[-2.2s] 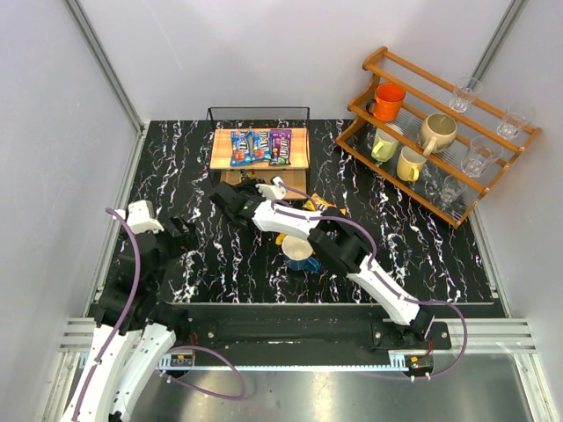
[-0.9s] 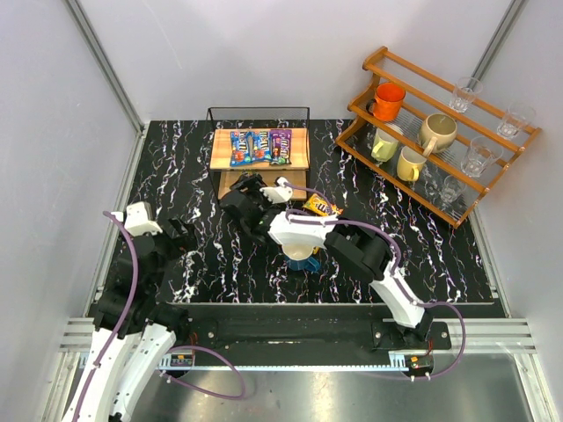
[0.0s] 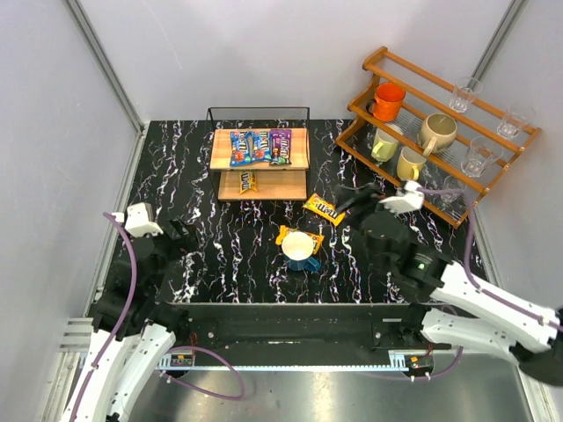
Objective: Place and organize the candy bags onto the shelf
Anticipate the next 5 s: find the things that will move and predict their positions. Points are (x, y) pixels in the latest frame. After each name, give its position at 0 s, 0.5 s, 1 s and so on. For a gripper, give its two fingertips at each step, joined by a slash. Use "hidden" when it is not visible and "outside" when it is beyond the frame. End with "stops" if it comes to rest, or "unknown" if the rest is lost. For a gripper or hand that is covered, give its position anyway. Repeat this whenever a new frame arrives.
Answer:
yellow candy bag: (325, 209) (325, 209) (325, 209) (325, 209) (334, 212) (330, 181) (283, 203) (257, 189) (250, 173) (258, 189) (264, 185)
robot's right gripper: (337, 188)/(353, 198) (343, 214)/(357, 224) (331, 217)/(341, 224) (332, 213)/(342, 222) (345, 218)/(345, 218) (347, 188)/(347, 188) (296, 215)/(296, 215) (272, 197)/(272, 197) (263, 182)/(263, 182) (269, 200)/(269, 200) (271, 195)/(271, 195)

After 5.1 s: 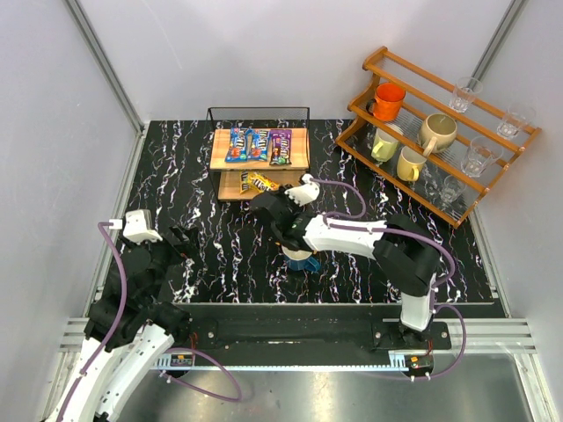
robot's right gripper: (271, 193)/(271, 193) (273, 177)/(273, 177) (271, 179)/(271, 179) (274, 191)/(274, 191) (264, 184)/(268, 191) (266, 185)/(274, 199) (240, 188)/(254, 198) (322, 172)/(342, 180) (329, 229)/(348, 236) (313, 245)/(327, 254) (310, 242)/(315, 246)

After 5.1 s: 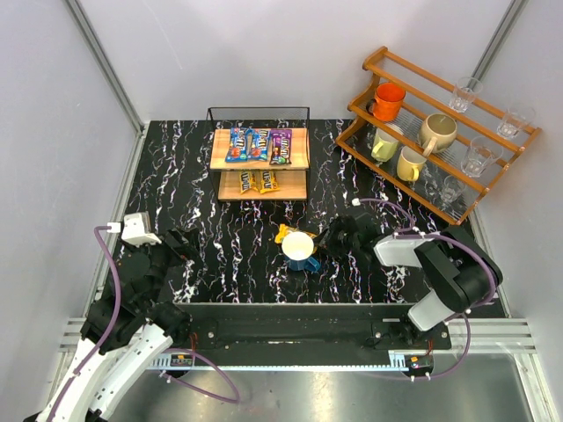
yellow candy bag: (299, 238) (329, 208) (298, 227) (285, 203) (281, 184) (285, 178) stops
robot's right gripper: (311, 243)/(314, 246) (340, 217)/(340, 217) (311, 229)/(311, 229) (289, 200)/(289, 200) (279, 182)/(279, 182) (284, 177)/(284, 177) (288, 182)/(288, 182) (291, 183)/(291, 183) (289, 183)/(289, 183) (287, 183)/(287, 183) (284, 184)/(284, 184)

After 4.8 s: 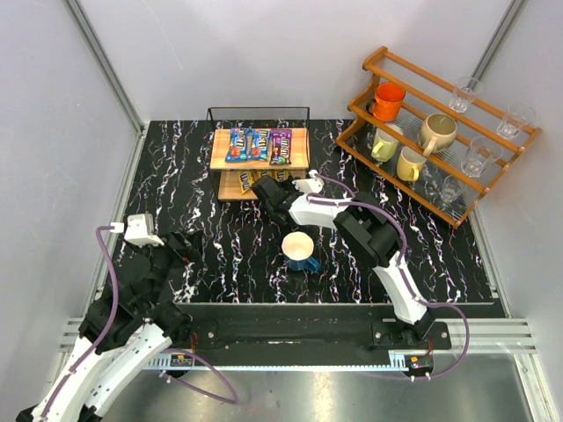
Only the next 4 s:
robot's right gripper: (284, 184)/(284, 184) (287, 186)/(287, 186) (288, 181)/(289, 184) (282, 180)/(287, 186) (275, 175)/(283, 183) (273, 180)/(281, 188) (262, 192)/(272, 198) (327, 202)/(352, 205) (376, 225)/(401, 229)

